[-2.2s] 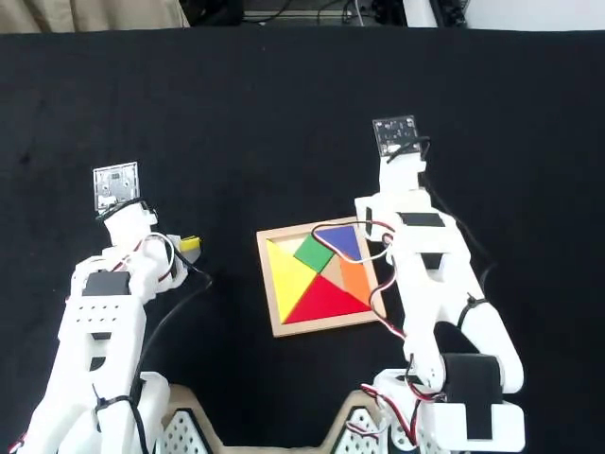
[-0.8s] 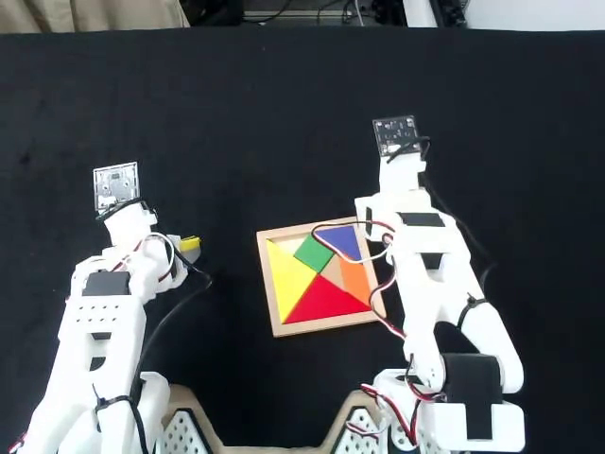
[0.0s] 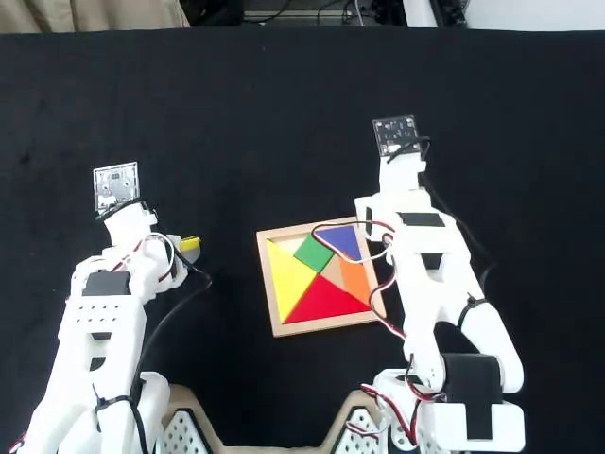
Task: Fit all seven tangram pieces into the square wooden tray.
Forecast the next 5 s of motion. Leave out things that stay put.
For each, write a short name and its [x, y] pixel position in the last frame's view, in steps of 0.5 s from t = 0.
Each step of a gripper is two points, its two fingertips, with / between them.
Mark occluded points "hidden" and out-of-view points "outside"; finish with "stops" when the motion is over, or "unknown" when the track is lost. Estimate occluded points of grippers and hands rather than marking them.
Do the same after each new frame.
left gripper: [199, 241]/[151, 274] [199, 241]/[151, 274] [199, 241]/[151, 274] [199, 241]/[151, 274] [199, 241]/[151, 274] [199, 241]/[151, 274] [199, 241]/[151, 274] [199, 241]/[151, 274] [199, 241]/[151, 274] [201, 261]/[150, 275] [199, 277]/[150, 275]

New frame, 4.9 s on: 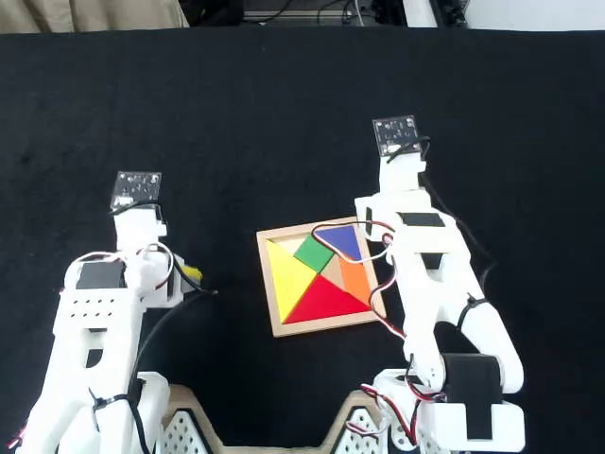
small blue triangle: hidden hidden [169, 276] [170, 277] [172, 281] [181, 274] [211, 253] [244, 251] [255, 258] [267, 265] [270, 270]
left gripper: [201, 276]/[149, 276] [191, 280]/[152, 270] [186, 286]/[156, 268] [186, 295]/[160, 272] [186, 293]/[164, 274] [195, 277]/[176, 264] [227, 253]/[205, 243] [256, 250]/[237, 239] [263, 260]/[251, 246] [270, 269]/[265, 252] [264, 270]/[261, 243]
right gripper: [383, 238]/[394, 236] [383, 238]/[394, 236] [383, 238]/[394, 236] [383, 238]/[394, 236] [383, 238]/[394, 236] [383, 238]/[394, 236] [389, 237]/[400, 235] [404, 234]/[415, 234] [419, 234]/[430, 235] [434, 234]/[445, 235] [442, 234]/[453, 236]

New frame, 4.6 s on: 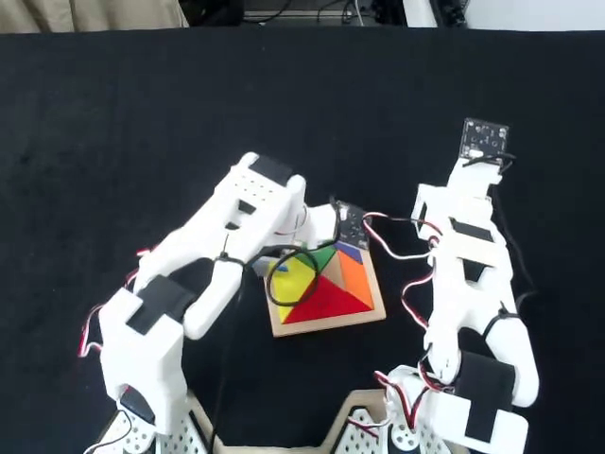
small blue triangle: [269, 267] [270, 271] [271, 274] [271, 274] [271, 274] [264, 269] [260, 268] hidden hidden hidden [256, 262]
left gripper: [271, 271]/[268, 253] [262, 269]/[260, 241] [252, 267]/[252, 228] [266, 282]/[257, 256] [266, 289]/[251, 274] [257, 277]/[243, 266] [259, 274]/[246, 265] [263, 273]/[248, 265] [267, 271]/[250, 265] [270, 266]/[251, 261] [268, 261]/[248, 256]
right gripper: [437, 234]/[448, 236] [443, 234]/[455, 236] [450, 234]/[461, 236] [453, 235]/[464, 238] stops

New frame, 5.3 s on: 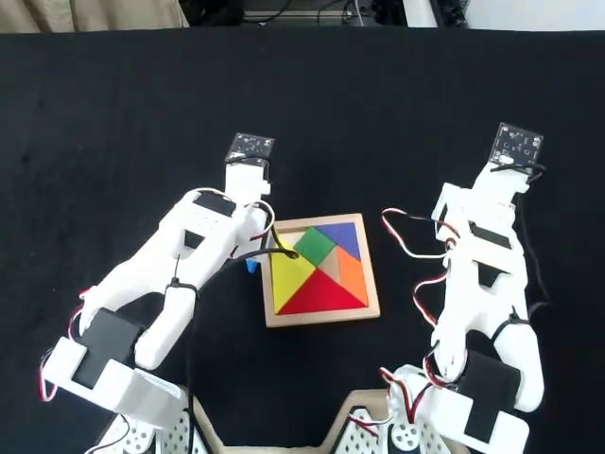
small blue triangle: [251, 260] [232, 260] [219, 259] [219, 259] [219, 259] [219, 259] [217, 259] [207, 258] [198, 253] hidden hidden
square wooden tangram tray: [317, 270] [302, 266] stops
left gripper: [262, 258]/[242, 253] [240, 259]/[221, 255] [228, 257]/[208, 254] [216, 259]/[191, 252] [235, 237]/[202, 258] [225, 226]/[202, 262] [221, 243]/[203, 262] [215, 246]/[199, 257] [214, 246]/[193, 248] [238, 229]/[220, 219] [273, 244]/[269, 226]

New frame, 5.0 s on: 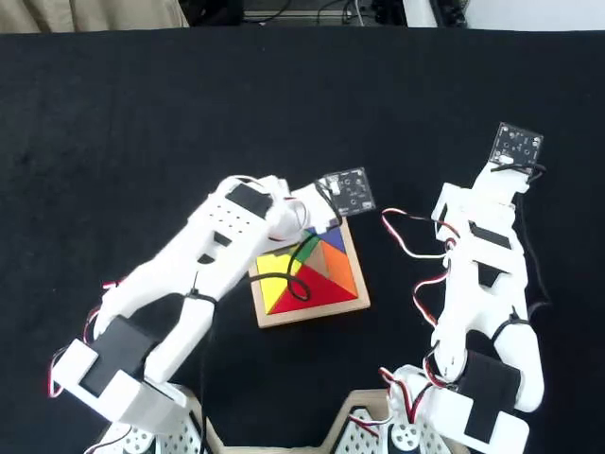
left gripper: [273, 244]/[269, 226] [273, 242]/[268, 225] [274, 245]/[267, 222] [264, 249]/[254, 222] [255, 246]/[245, 226] [270, 238]/[258, 224] [278, 235]/[265, 224] [274, 234]/[260, 223] [250, 222]/[217, 219] [176, 254]/[148, 257] [141, 287]/[126, 288]
right gripper: [456, 236]/[467, 238] [456, 236]/[467, 238] [456, 236]/[467, 238] [456, 236]/[467, 238] [456, 236]/[467, 238] [456, 236]/[467, 238] [456, 236]/[467, 238] [456, 236]/[467, 238] [438, 239]/[449, 241] [396, 264]/[407, 262] [362, 284]/[372, 280]

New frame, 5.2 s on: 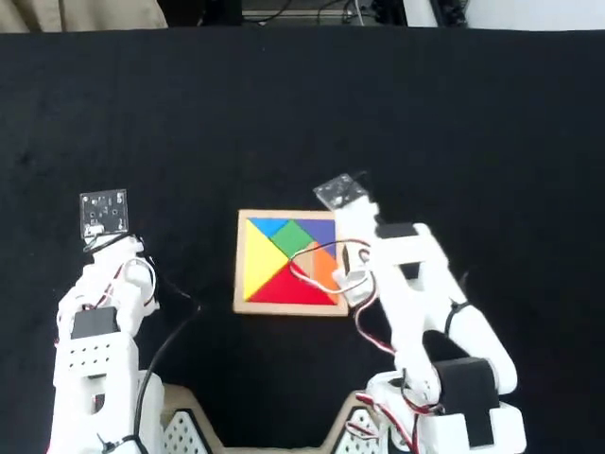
small blue triangle: [268, 225] [268, 223] [262, 225] [260, 226] [253, 228] stops
square wooden tangram tray: [291, 262] [289, 261] [287, 261] [285, 261] [280, 262] stops
left gripper: [140, 291]/[126, 292] [141, 291]/[127, 292] [144, 292]/[130, 293] [146, 292]/[131, 293] [146, 292]/[131, 293] [146, 292]/[131, 293] [145, 292]/[131, 293] [133, 273]/[119, 274] [91, 200]/[76, 205] [119, 209]/[93, 215] [147, 219]/[109, 226]
right gripper: [350, 288]/[360, 284] [368, 257]/[378, 253] [346, 238]/[357, 234] [342, 238]/[352, 235] [335, 247]/[345, 244] [333, 251]/[343, 247] [338, 249]/[349, 245] [367, 230]/[377, 227] [412, 217]/[421, 215] [429, 211]/[440, 210] [445, 206]/[458, 205]

